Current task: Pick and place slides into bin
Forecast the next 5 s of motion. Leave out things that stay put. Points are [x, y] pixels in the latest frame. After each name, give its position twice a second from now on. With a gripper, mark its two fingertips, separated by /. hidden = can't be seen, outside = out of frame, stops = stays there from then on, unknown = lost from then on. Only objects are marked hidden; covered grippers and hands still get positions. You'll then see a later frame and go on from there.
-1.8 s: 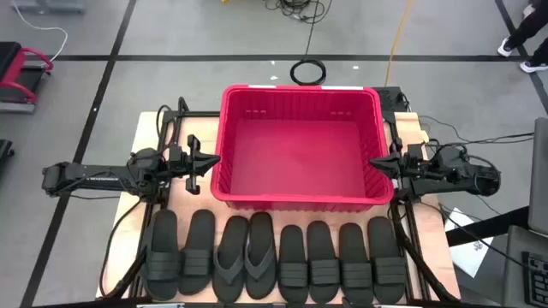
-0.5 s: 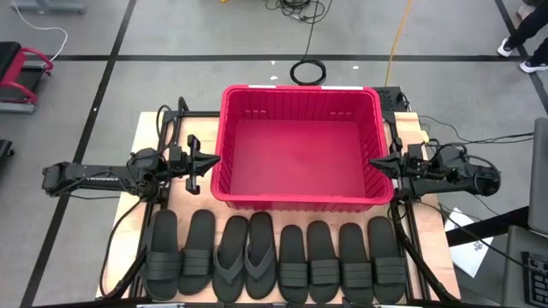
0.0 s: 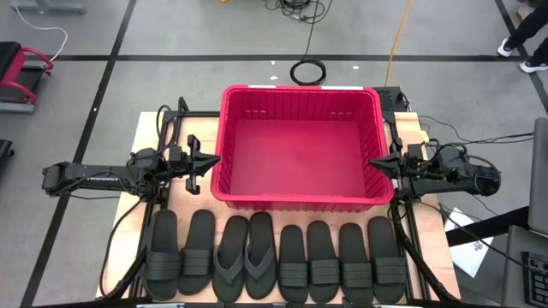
robot's left gripper: [221, 158]/[221, 159] [221, 158]/[221, 160] [221, 158]/[221, 160] [221, 158]/[221, 159] [219, 154]/[220, 155] [211, 150]/[210, 152] [223, 143]/[223, 145] [227, 147]/[227, 148] [229, 143]/[229, 145] [230, 145]/[230, 147] [231, 149]/[231, 150]
robot's right gripper: [369, 162]/[369, 162] [369, 162]/[369, 162] [369, 162]/[369, 162] [369, 161]/[369, 161] [371, 160]/[371, 160] [376, 151]/[376, 151] [368, 165]/[368, 165] [401, 178]/[401, 178] [421, 224]/[421, 224] [407, 246]/[407, 246] [396, 263]/[396, 263]

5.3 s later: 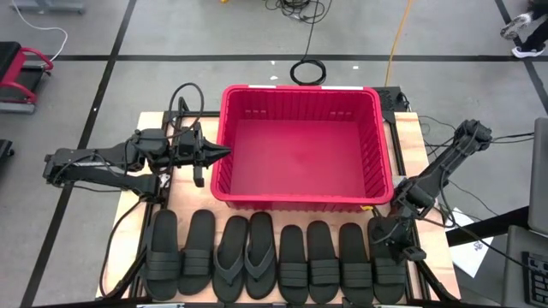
black slide sandal: [386, 260] [386, 260] [386, 260] [385, 259] [386, 260] [387, 263] [389, 265] [389, 267] [386, 267] [387, 270] [388, 272]
robot's right gripper: [397, 265]/[394, 262] [390, 267]/[382, 257] [395, 273]/[387, 265] [389, 271]/[389, 271] [393, 276]/[393, 276] [395, 275]/[395, 275] [389, 273]/[389, 273] [390, 274]/[389, 274] [391, 275]/[391, 275] [394, 278]/[394, 278] [398, 288]/[398, 288]

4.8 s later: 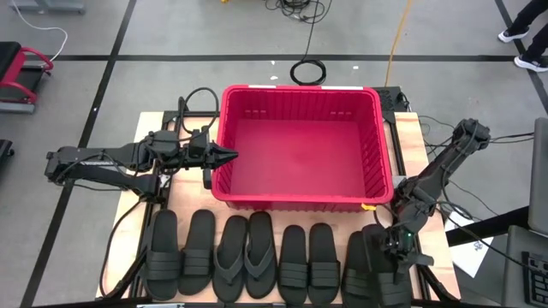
black slide sandal: [387, 272] [390, 272] [386, 215] [369, 183] [344, 142] [345, 142] [345, 142] [347, 143] [350, 143] [350, 154] [345, 160]
robot's right gripper: [397, 285]/[396, 285] [399, 288]/[399, 288] [390, 231]/[390, 231] [372, 200]/[372, 200] [343, 158]/[343, 157] [337, 132]/[337, 131] [348, 147]/[348, 147] [348, 155]/[348, 155] [351, 154]/[351, 154] [350, 164]/[350, 164] [345, 164]/[345, 164]

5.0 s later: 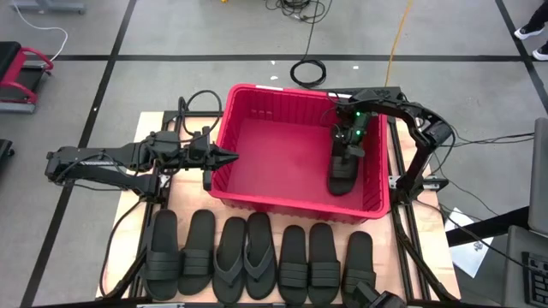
robot's right gripper: [345, 164]/[345, 164] [346, 163]/[346, 163] [353, 169]/[353, 169] [351, 169]/[351, 169] [351, 166]/[351, 163] [348, 160]/[348, 154] [352, 171]/[351, 170] [354, 186]/[354, 186] [348, 186]/[348, 186] [353, 183]/[353, 183] [351, 179]/[351, 179]

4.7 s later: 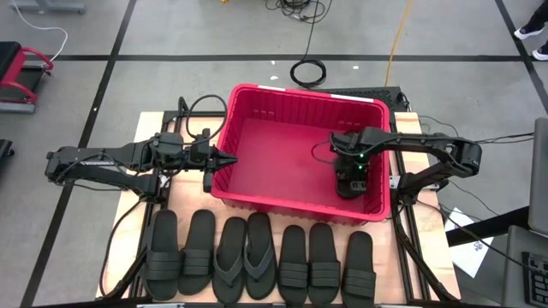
robot's left gripper: [238, 159]/[238, 161] [238, 159]/[238, 161] [238, 159]/[238, 161] [239, 156]/[239, 157] [239, 152]/[239, 154] [238, 152]/[239, 153] [237, 145]/[238, 146] [244, 141]/[245, 142] [242, 139]/[242, 140] [243, 142]/[243, 143] [242, 179]/[242, 180]
robot's right gripper: [351, 182]/[351, 182] [352, 179]/[352, 179] [353, 181]/[353, 181] [339, 148]/[339, 148] [372, 153]/[372, 153] [363, 144]/[363, 144] [349, 135]/[349, 135] [360, 126]/[360, 126] [357, 152]/[357, 152] [388, 154]/[388, 154] [385, 160]/[385, 160]

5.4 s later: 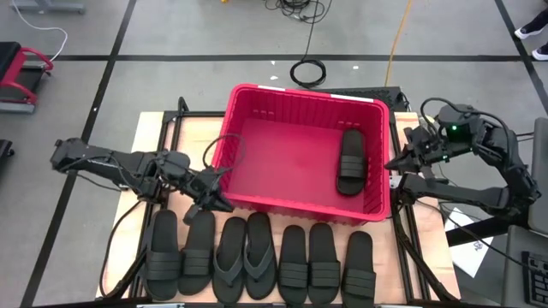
robot's left gripper: [234, 210]/[233, 211] [241, 191]/[240, 192] [241, 190]/[240, 192] [241, 187]/[240, 188] [233, 175]/[233, 177] [231, 169]/[231, 171] stops
robot's right gripper: [384, 167]/[384, 167] [379, 172]/[379, 172] [362, 218]/[362, 218] [373, 244]/[373, 244] [373, 239]/[373, 239] [377, 224]/[377, 224] [379, 220]/[379, 220] [365, 219]/[365, 219] [372, 262]/[372, 262] [372, 253]/[372, 253] [371, 265]/[371, 265]

